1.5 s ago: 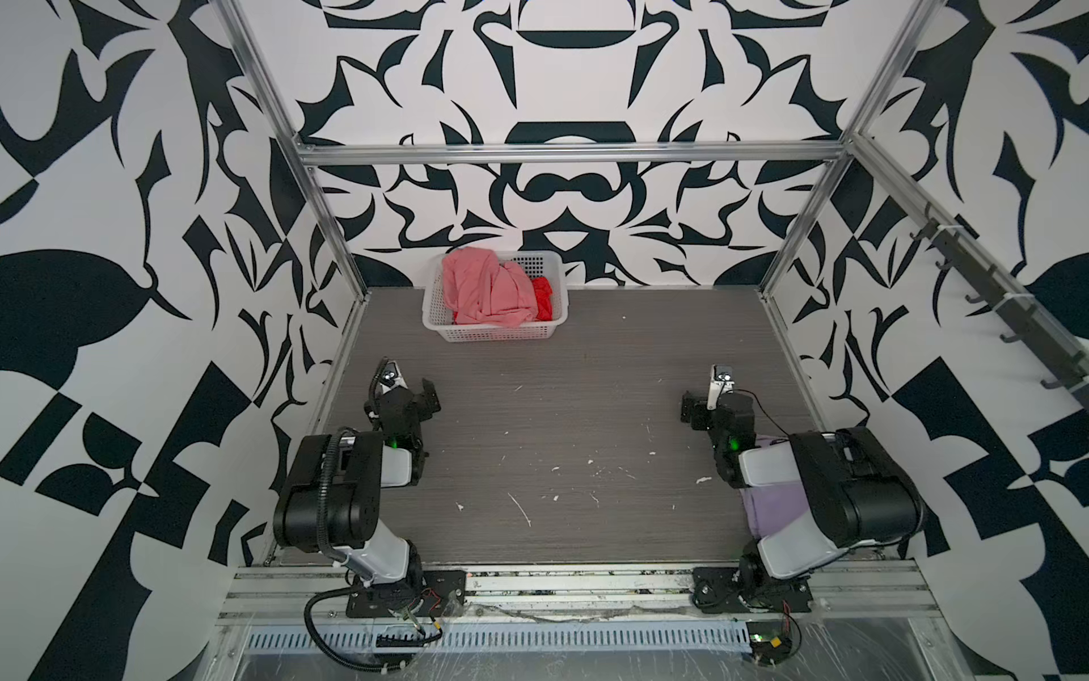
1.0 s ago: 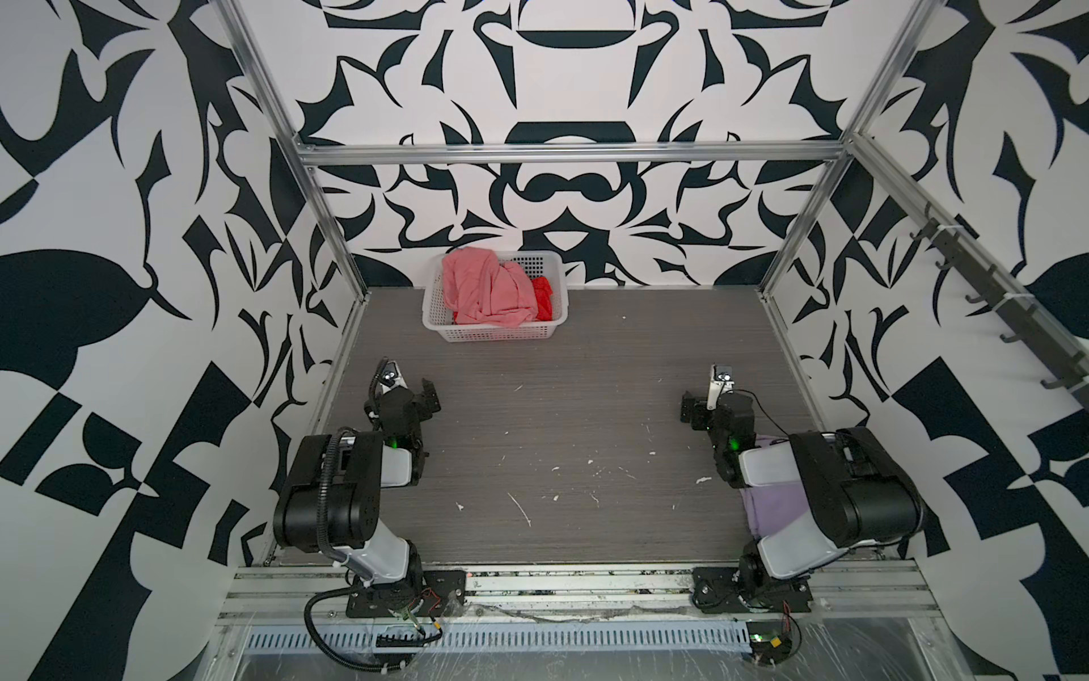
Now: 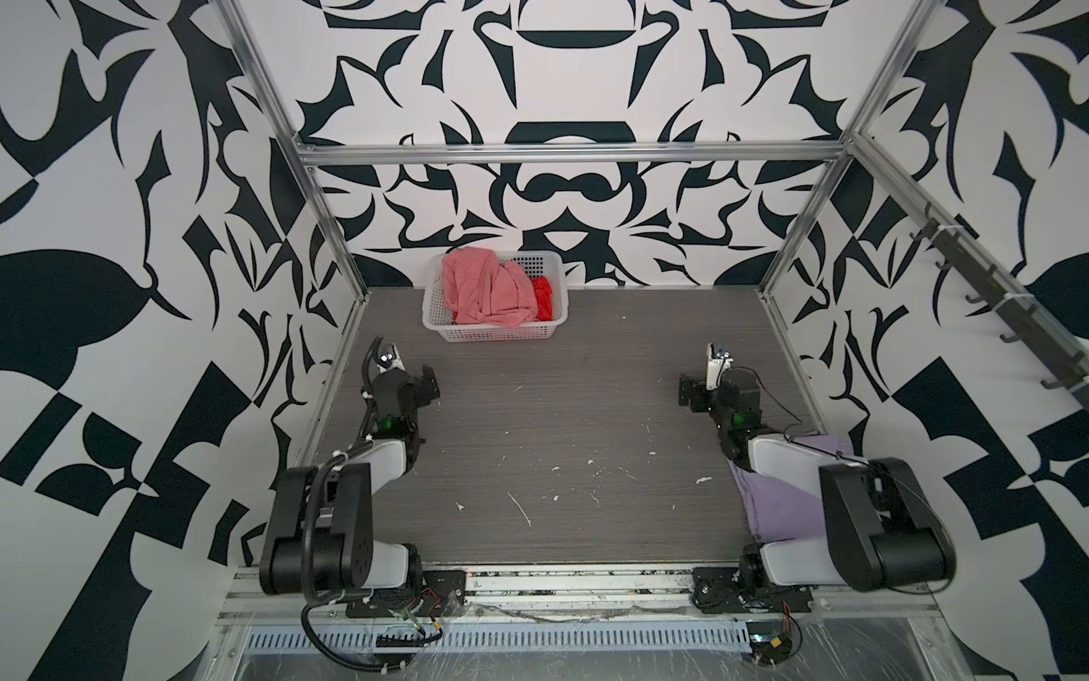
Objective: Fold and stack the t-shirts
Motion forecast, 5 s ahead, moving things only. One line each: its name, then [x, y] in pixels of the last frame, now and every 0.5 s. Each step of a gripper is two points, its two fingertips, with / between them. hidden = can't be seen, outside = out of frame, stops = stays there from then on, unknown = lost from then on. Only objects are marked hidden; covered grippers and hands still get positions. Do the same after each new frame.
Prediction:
pink t-shirt: [487, 289] [487, 289] [487, 289] [487, 289] [487, 289] [487, 289] [489, 285] [532, 275] [628, 338] [625, 361] [584, 352]
robot's left gripper: [381, 378]/[424, 366] [445, 303]/[480, 279] [496, 318]/[522, 297] [476, 310]/[509, 291] [442, 335]/[477, 313] [441, 339]/[475, 318] [451, 345]/[484, 324] [480, 290]/[499, 267] [510, 253]/[513, 229] [515, 290]/[532, 268] [454, 284]/[469, 259]
robot's right gripper: [681, 375]/[724, 373] [624, 291]/[662, 298] [551, 302]/[577, 310] [526, 280]/[560, 286] [505, 320]/[535, 316] [510, 319]/[515, 318] [511, 297]/[511, 296] [552, 209]/[553, 209] [672, 236]/[673, 235] [634, 266]/[635, 266] [630, 219]/[631, 219]

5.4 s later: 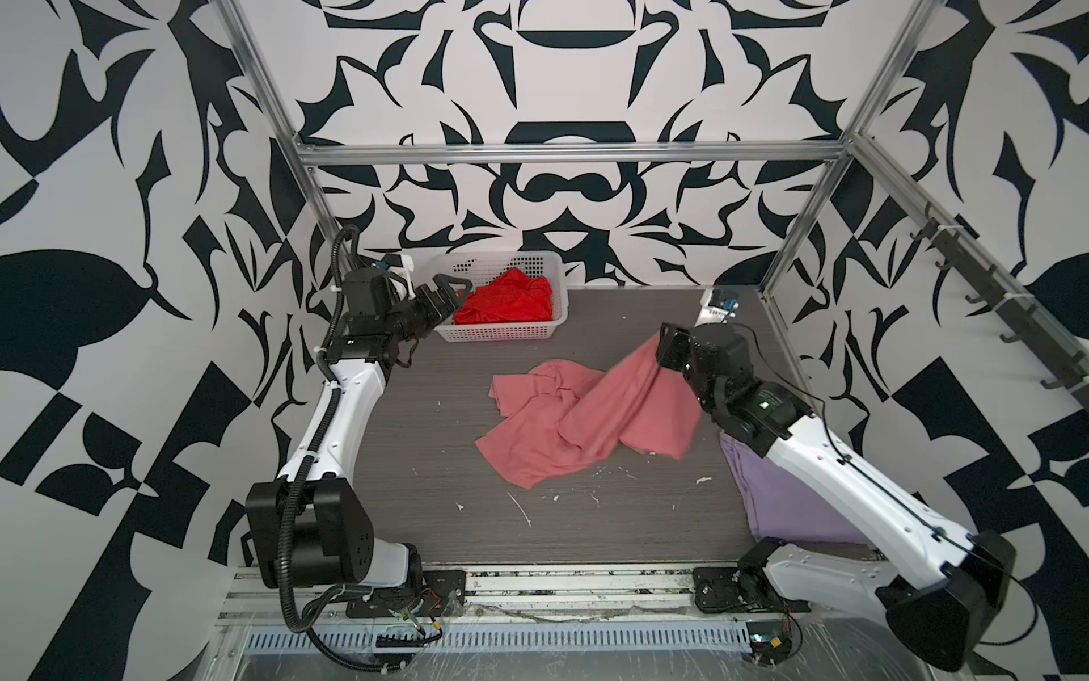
pink t-shirt: [589, 415] [596, 426] [592, 424] [592, 424] [594, 424] [595, 424] [596, 424] [608, 402] [619, 354] [606, 351] [604, 351]
robot's left gripper: [449, 306]/[473, 284] [508, 392]/[542, 380] [466, 461]/[502, 441] [476, 459]/[501, 444] [497, 440]/[498, 439] [496, 439]/[497, 439] [494, 430]/[495, 430] [467, 381]/[468, 381] [393, 289]/[394, 288] [355, 222]/[356, 222] [515, 236]/[516, 235]
robot's right gripper: [664, 322]/[687, 329] [672, 349]/[696, 359] [586, 434]/[609, 431] [579, 440]/[600, 435] [583, 442]/[608, 435] [591, 462]/[613, 454] [609, 458]/[613, 456] [660, 377]/[661, 377] [795, 268]/[796, 268] [785, 201]/[787, 201] [774, 165]/[776, 164]

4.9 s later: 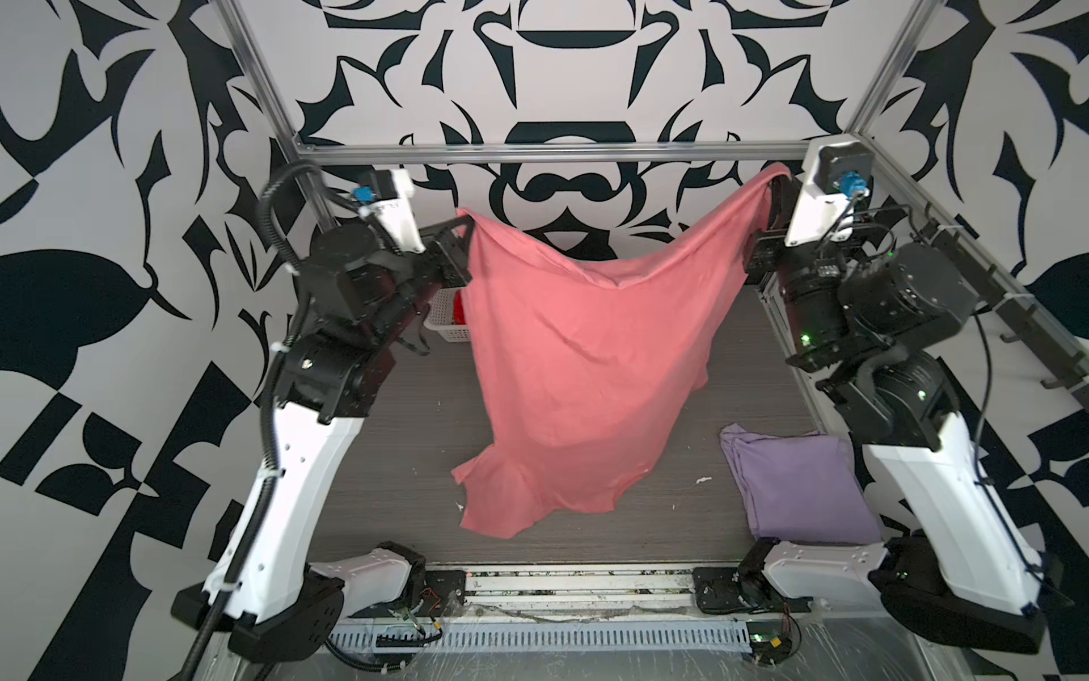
pink t-shirt: [590, 358] [660, 327] [587, 379] [553, 417] [551, 426] [551, 424] [550, 424] [550, 426] [550, 431] [553, 441] [555, 443]
robot's left gripper: [475, 221]/[476, 221] [545, 264]/[546, 263] [456, 372]/[457, 371] [417, 442]/[429, 417] [433, 411]/[466, 378] [493, 367]/[530, 355] [493, 369]/[514, 364] [469, 380]/[470, 380] [465, 362]/[466, 362] [458, 449]/[458, 448] [456, 441]/[457, 440]
robot's right gripper: [780, 172]/[781, 172] [759, 108]/[760, 108] [583, 210]/[584, 210] [478, 349]/[489, 344] [541, 303]/[567, 297] [600, 350]/[632, 356] [604, 384]/[628, 392] [618, 402]/[642, 411] [655, 423]/[680, 434] [625, 361]/[655, 370] [585, 351]/[615, 352]

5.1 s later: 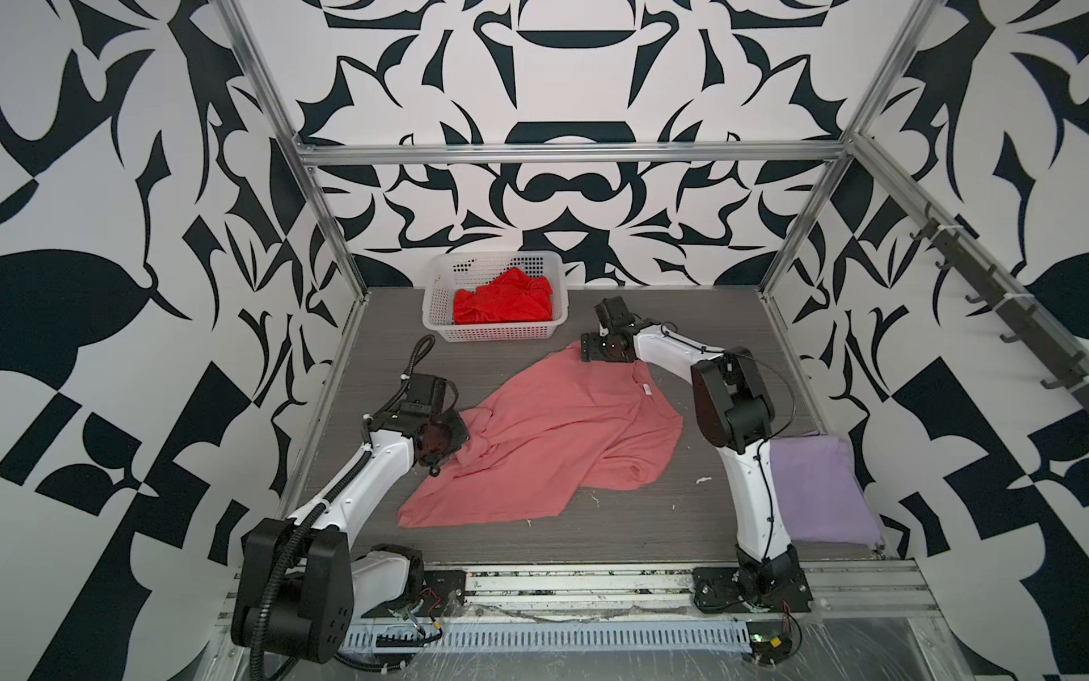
pink t-shirt: [555, 443] [551, 443] [542, 427] [542, 437] [544, 448] [544, 448] [544, 448] [544, 448] [544, 448] [548, 430] [555, 385]
robot's left gripper: [456, 440]/[457, 440] [455, 435]/[456, 434] [464, 349]/[465, 348] [435, 443]/[456, 428] [424, 445]/[450, 425] [425, 442]/[451, 421] [424, 439]/[455, 415] [455, 412]/[492, 396] [471, 416]/[492, 410] [482, 408]/[483, 408] [439, 364]/[441, 364]
robot's right gripper: [582, 351]/[612, 351] [593, 354]/[594, 354] [643, 311]/[644, 311] [671, 420]/[697, 426] [646, 380]/[673, 387] [619, 367]/[640, 368] [629, 377]/[641, 378] [637, 381]/[637, 381] [643, 379]/[643, 379] [648, 372]/[648, 372] [683, 334]/[684, 334]

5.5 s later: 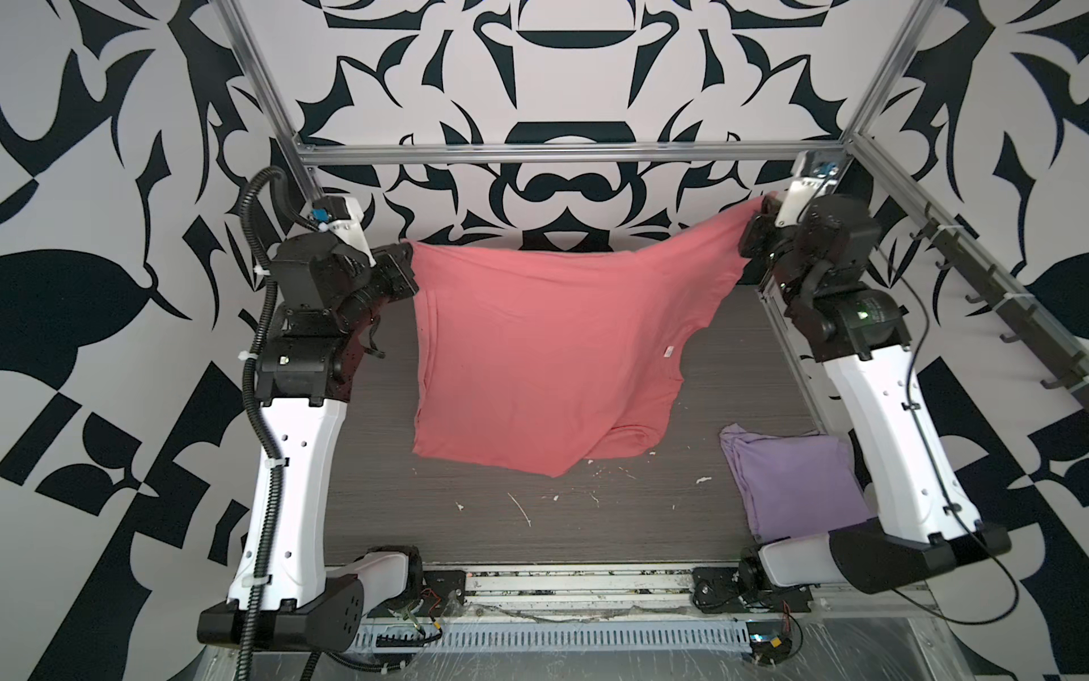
pink t-shirt: [563, 340] [659, 273] [660, 339] [601, 411] [580, 419] stops
robot's left gripper: [408, 248]/[410, 248] [361, 205]/[362, 205] [367, 213]/[368, 213] [435, 295]/[435, 295] [458, 331]/[459, 331] [459, 325]/[460, 325] [458, 333]/[459, 332] [441, 332]/[442, 332] [413, 334]/[440, 320] [438, 381]/[472, 359] [464, 457]/[494, 431]
robot's right gripper: [769, 203]/[770, 203] [947, 88]/[948, 88] [914, 73]/[915, 73] [686, 209]/[687, 209] [652, 272]/[653, 272] [657, 273]/[658, 273] [649, 260]/[649, 260] [645, 283]/[646, 284] [635, 274]/[656, 275] [652, 332]/[670, 338] [655, 400]/[670, 408]

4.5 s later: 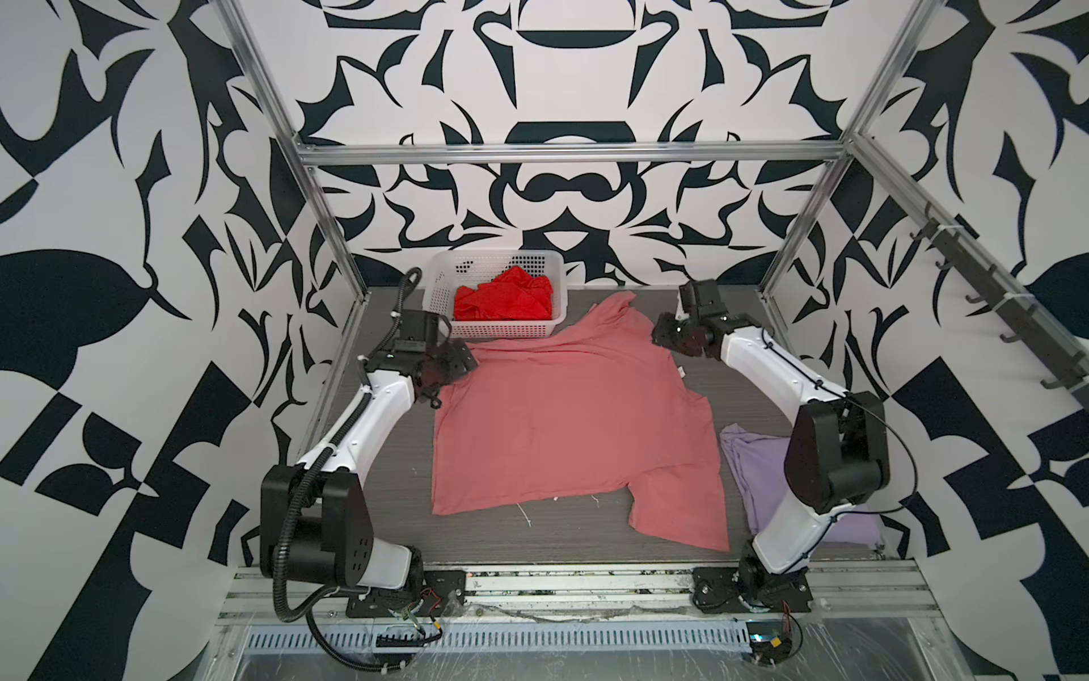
pink t-shirt: [578, 419] [578, 419] [570, 432] [567, 438] [567, 438] stops
robot's left gripper: [438, 381]/[472, 359] [464, 457]/[494, 431] [448, 485]/[475, 452] [444, 421]/[478, 392] [447, 400]/[476, 375] [430, 408]/[457, 382] [439, 400]/[465, 375] [433, 375]/[459, 352] [435, 377]/[458, 352] stops
robot's right gripper: [652, 332]/[670, 338] [655, 400]/[670, 408] [686, 445]/[702, 458] [679, 379]/[695, 392] [617, 345]/[629, 355] [654, 390]/[666, 402] [678, 400]/[694, 414] [627, 284]/[643, 292] [601, 308]/[616, 316] [591, 314]/[603, 318] [579, 310]/[585, 313]

